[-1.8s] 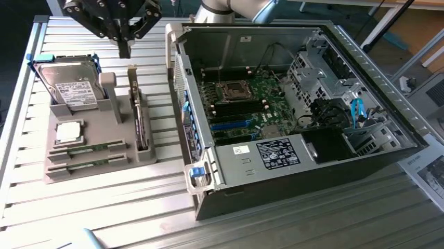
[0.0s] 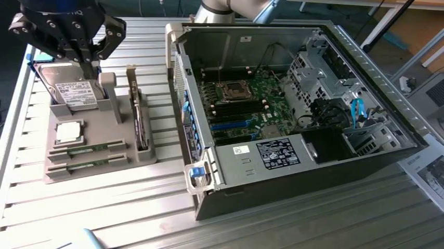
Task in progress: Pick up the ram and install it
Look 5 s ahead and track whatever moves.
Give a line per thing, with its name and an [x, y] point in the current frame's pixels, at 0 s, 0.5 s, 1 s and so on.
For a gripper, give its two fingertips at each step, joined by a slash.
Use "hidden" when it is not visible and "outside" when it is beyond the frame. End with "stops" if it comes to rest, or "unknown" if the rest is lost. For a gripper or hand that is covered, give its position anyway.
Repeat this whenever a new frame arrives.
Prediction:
black robot gripper: [88, 79]/[94, 78] [88, 87]/[94, 86] [87, 95]/[94, 94] [87, 103]/[93, 102] [86, 111]/[93, 110] [86, 113]/[93, 112] stops

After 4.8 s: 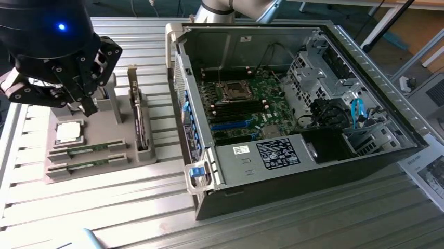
black robot gripper: [88, 115]/[94, 111] [89, 115]/[95, 111] [90, 116]/[95, 111] [90, 117]/[95, 112] [90, 117]/[94, 112] [90, 118]/[93, 112] [89, 120]/[92, 115] [89, 123]/[91, 117] [88, 125]/[90, 120] [79, 127]/[81, 122] [77, 131]/[79, 125]

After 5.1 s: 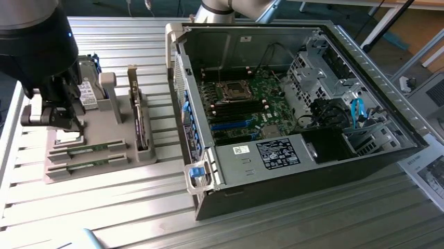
black robot gripper: [77, 132]/[78, 125] [79, 136]/[81, 125] [82, 140]/[83, 126] [84, 145]/[86, 129] [85, 148]/[87, 132] [86, 152]/[88, 136] [88, 156]/[90, 140] [89, 159]/[91, 144] [90, 163]/[92, 148] [91, 167]/[92, 152] [92, 170]/[93, 155]

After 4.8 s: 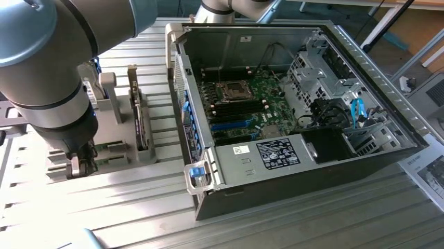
green RAM stick: [87, 164] [87, 164] [87, 164] [87, 164] [87, 164] [87, 164] [86, 163] [85, 162] [83, 160] [80, 155] [76, 150]
black robot gripper: [92, 169]/[93, 155] [92, 171]/[93, 156] [92, 172]/[93, 157] [91, 169]/[92, 159] [90, 167]/[91, 160] [90, 165]/[91, 161] [89, 164]/[90, 160] [89, 163]/[89, 159] [87, 160]/[88, 157] [84, 155]/[85, 152] [81, 151]/[82, 147]

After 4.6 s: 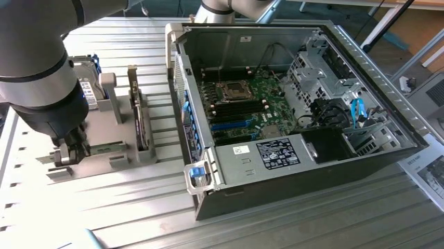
green RAM stick: [79, 154] [76, 150] [73, 146] [69, 142] [66, 137] [60, 129] [55, 122] [49, 115] [44, 107] [54, 107] [80, 105]
black robot gripper: [83, 154]/[84, 151] [80, 150]/[81, 147] [77, 146]/[78, 142] [74, 142]/[76, 138] [71, 138]/[73, 133] [66, 131]/[68, 126] [61, 123]/[63, 119] [56, 116]/[58, 112] [51, 109]/[53, 104] [61, 109]/[62, 104] [87, 107]/[88, 102]

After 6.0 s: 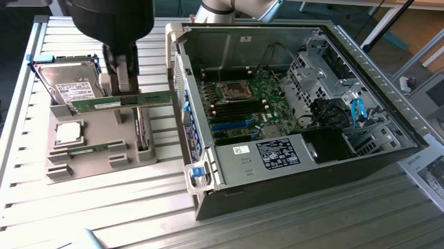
green RAM stick: [122, 102] [147, 100] [172, 98] [198, 96] [219, 95] [239, 94] [253, 92] [266, 92] [280, 91] [289, 90] [293, 90]
black robot gripper: [129, 104]/[129, 99] [154, 102]/[154, 97] [180, 100]/[179, 96] [206, 98]/[205, 93] [226, 97]/[225, 92] [246, 96]/[244, 91] [260, 95]/[258, 90] [273, 94]/[270, 90] [286, 93]/[283, 89] [295, 92]/[291, 88] [299, 92]/[296, 88]

